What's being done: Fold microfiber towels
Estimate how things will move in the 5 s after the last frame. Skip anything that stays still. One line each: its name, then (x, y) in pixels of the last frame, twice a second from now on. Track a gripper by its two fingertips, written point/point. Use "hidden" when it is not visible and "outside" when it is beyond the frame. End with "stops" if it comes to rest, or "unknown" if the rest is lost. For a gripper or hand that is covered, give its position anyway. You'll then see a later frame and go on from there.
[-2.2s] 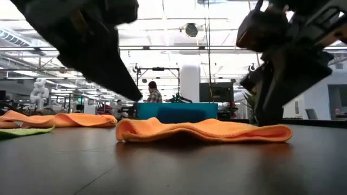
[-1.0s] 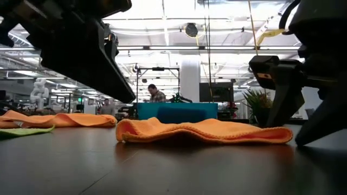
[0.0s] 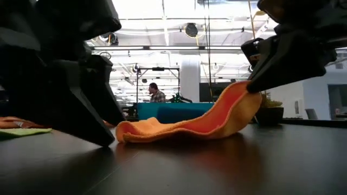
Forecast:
orange microfiber towel: (195, 120) (191, 118) (191, 110) (191, 106) (196, 96) (202, 85) (211, 93) (218, 117) (212, 122) (211, 123) (209, 125)
left gripper: (110, 145)/(125, 123) (120, 145)/(137, 121) (125, 142)/(137, 124) (134, 137)/(139, 125) (119, 96)/(125, 86) (105, 55)/(110, 48) (112, 55)/(116, 49) (137, 100)/(142, 94) (142, 111)/(148, 107) (150, 109)/(156, 105) (159, 107)/(163, 104)
right gripper: (249, 90)/(248, 84) (230, 82)/(228, 78) (222, 65)/(220, 61) (220, 59)/(219, 55) (240, 42)/(239, 37) (261, 24)/(259, 19) (265, 41)/(263, 37) (253, 93)/(251, 90) (249, 109)/(247, 106) (245, 113)/(243, 110) (240, 117)/(239, 114)

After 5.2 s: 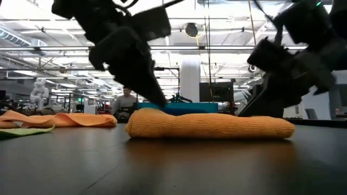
orange microfiber towel: (209, 125) (207, 126) (205, 126) (204, 126) (204, 126) (203, 126) (202, 126) (200, 126) (194, 120) (192, 113) (188, 104)
left gripper: (163, 107)/(166, 103) (179, 84)/(184, 78) (195, 61)/(201, 53) (206, 45)/(213, 34) (202, 51)/(209, 42) (194, 65)/(200, 57) (178, 89)/(184, 83) (167, 108)/(173, 102) (153, 120)/(163, 111) (139, 136)/(146, 119) (140, 117)/(141, 110)
right gripper: (239, 119)/(237, 116) (239, 95)/(237, 92) (240, 72)/(238, 68) (249, 61)/(244, 56) (275, 87)/(254, 84) (285, 108)/(258, 104) (273, 123)/(254, 113) (262, 134)/(251, 119) (251, 120)/(249, 112) (243, 100)/(241, 94) (235, 89)/(233, 84)

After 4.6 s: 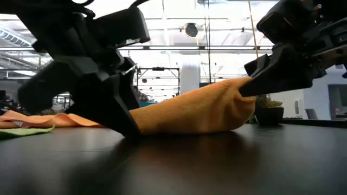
orange microfiber towel: (192, 111) (185, 98) (178, 72) (180, 70) (178, 85) (177, 94) (177, 98) (178, 101) stops
left gripper: (137, 139)/(142, 120) (140, 101)/(142, 95) (149, 51)/(151, 48) (158, 54)/(160, 51) (157, 72)/(160, 69) (156, 84)/(159, 81) (156, 93)/(159, 89) (157, 95)/(161, 91) (165, 85)/(168, 83) (166, 104)/(169, 102) (168, 99)/(171, 96)
right gripper: (242, 95)/(239, 90) (229, 80)/(226, 75) (208, 50)/(207, 47) (205, 53)/(204, 50) (200, 70)/(198, 67) (198, 83)/(197, 80) (201, 92)/(199, 89) (203, 94)/(202, 91) (201, 84)/(199, 81) (197, 99)/(195, 97) (198, 103)/(196, 100)

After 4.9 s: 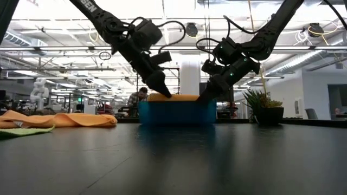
orange microfiber towel: (177, 101) (178, 101) (178, 102) (178, 102) (179, 102) (179, 102) (178, 97) (181, 95) (181, 99) (180, 97) (181, 90)
left gripper: (169, 98)/(171, 96) (166, 101)/(169, 99) (163, 103)/(166, 101) (161, 106)/(164, 103) (161, 99)/(163, 98) (158, 101)/(161, 99) (157, 99)/(160, 96) (159, 92)/(162, 89) (159, 92)/(162, 89) (161, 86)/(164, 83) (163, 73)/(165, 70)
right gripper: (198, 103)/(196, 100) (198, 102)/(196, 100) (198, 102)/(196, 99) (198, 101)/(197, 99) (200, 101)/(198, 99) (201, 103)/(199, 101) (201, 98)/(198, 96) (204, 96)/(202, 94) (205, 96)/(203, 94) (201, 89)/(200, 87) (202, 76)/(200, 73)

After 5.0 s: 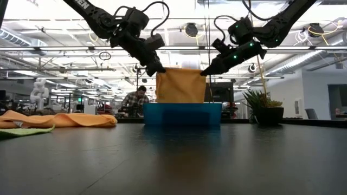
orange microfiber towel: (181, 90) (182, 90) (183, 91) (186, 99) (188, 103) (190, 107) hidden hidden hidden hidden hidden
left gripper: (163, 73)/(165, 70) (163, 73)/(165, 71) (164, 76)/(166, 74) (166, 94)/(168, 92) (166, 100)/(168, 97) (167, 97)/(169, 91) (168, 98)/(170, 94) (168, 98)/(171, 96) (157, 65)/(160, 61) (144, 65)/(147, 59) (139, 85)/(143, 77)
right gripper: (202, 76)/(200, 73) (203, 76)/(201, 74) (202, 75)/(201, 73) (206, 90)/(205, 88) (210, 98)/(209, 95) (209, 97)/(208, 93) (207, 97)/(205, 94) (204, 97)/(203, 95) (213, 79)/(211, 76) (230, 69)/(228, 66) (239, 67)/(237, 64)

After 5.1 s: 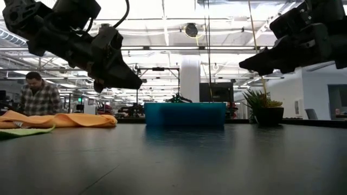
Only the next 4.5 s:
left gripper: (138, 89)/(142, 82) (143, 83)/(146, 76) (148, 71)/(151, 65) (151, 63)/(154, 56) (151, 60)/(154, 53) stops
right gripper: (241, 67)/(239, 64) (238, 56)/(236, 52) (235, 50)/(233, 46) outside outside outside outside outside outside outside

